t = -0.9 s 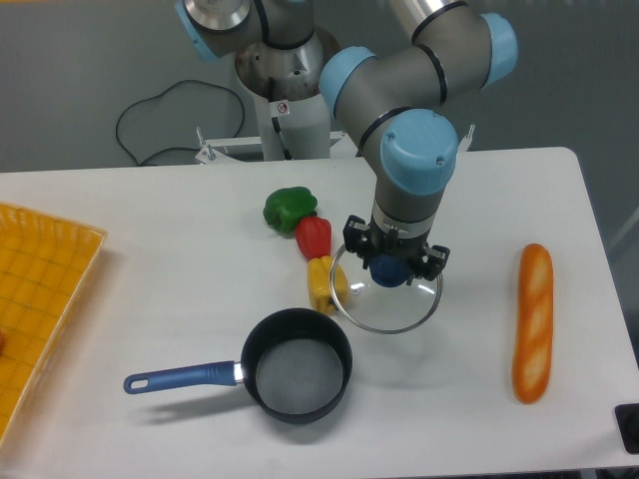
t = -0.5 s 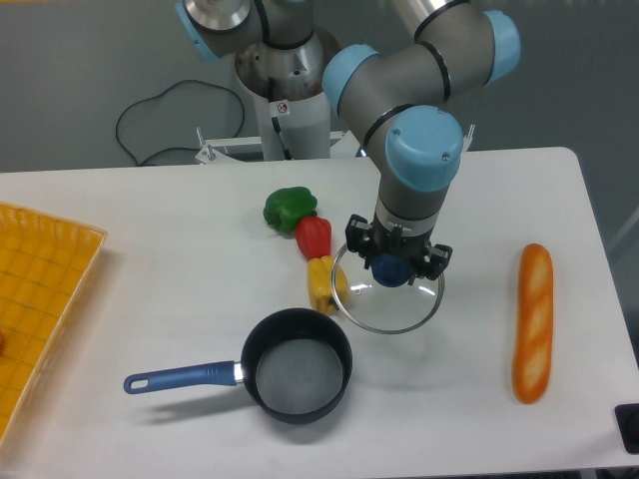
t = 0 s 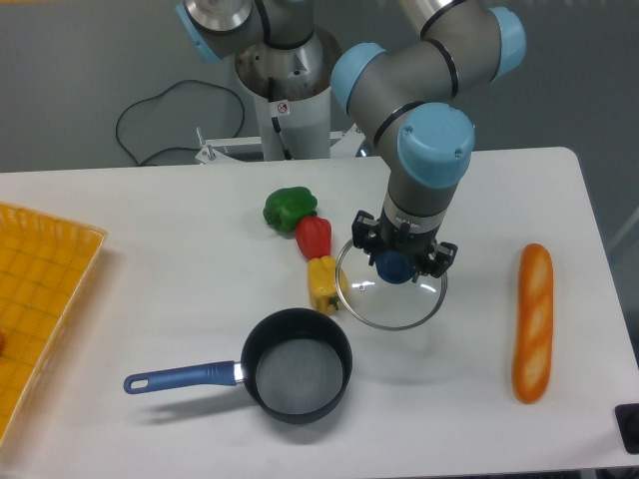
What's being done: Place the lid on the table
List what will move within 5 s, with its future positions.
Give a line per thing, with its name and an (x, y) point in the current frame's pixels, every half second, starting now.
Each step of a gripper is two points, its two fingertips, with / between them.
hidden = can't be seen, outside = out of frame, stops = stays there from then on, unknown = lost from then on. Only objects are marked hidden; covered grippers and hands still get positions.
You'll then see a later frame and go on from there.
glass lid with blue knob: (391, 284) (408, 280) (421, 281) (424, 290) (427, 298) (428, 303) (425, 308) (422, 312) (421, 315) stops
gripper: (407, 275)/(380, 265) (417, 272)/(390, 261) (437, 274)/(411, 263) (439, 285)/(413, 273) (443, 291)/(417, 280) (443, 296)/(418, 285) (440, 302)/(415, 291) (437, 306)/(413, 295) (437, 309)/(412, 298) stops

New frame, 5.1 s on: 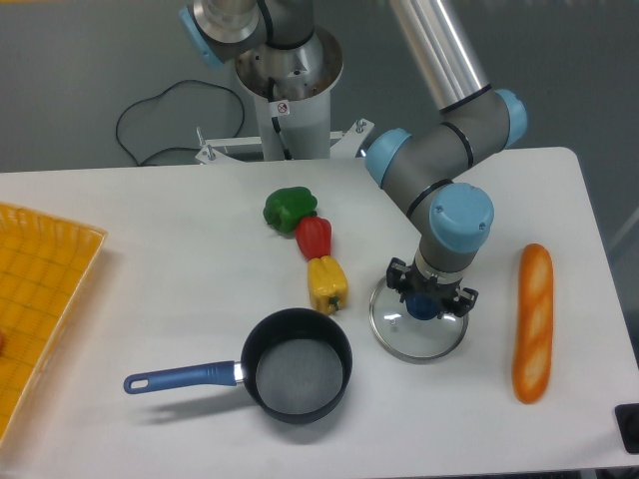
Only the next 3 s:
gripper: (435, 312)/(410, 301) (434, 313)/(408, 302) (439, 315)/(405, 300) (440, 316)/(404, 300) (446, 316)/(398, 296) (454, 309)/(404, 288) (466, 295)/(412, 277)

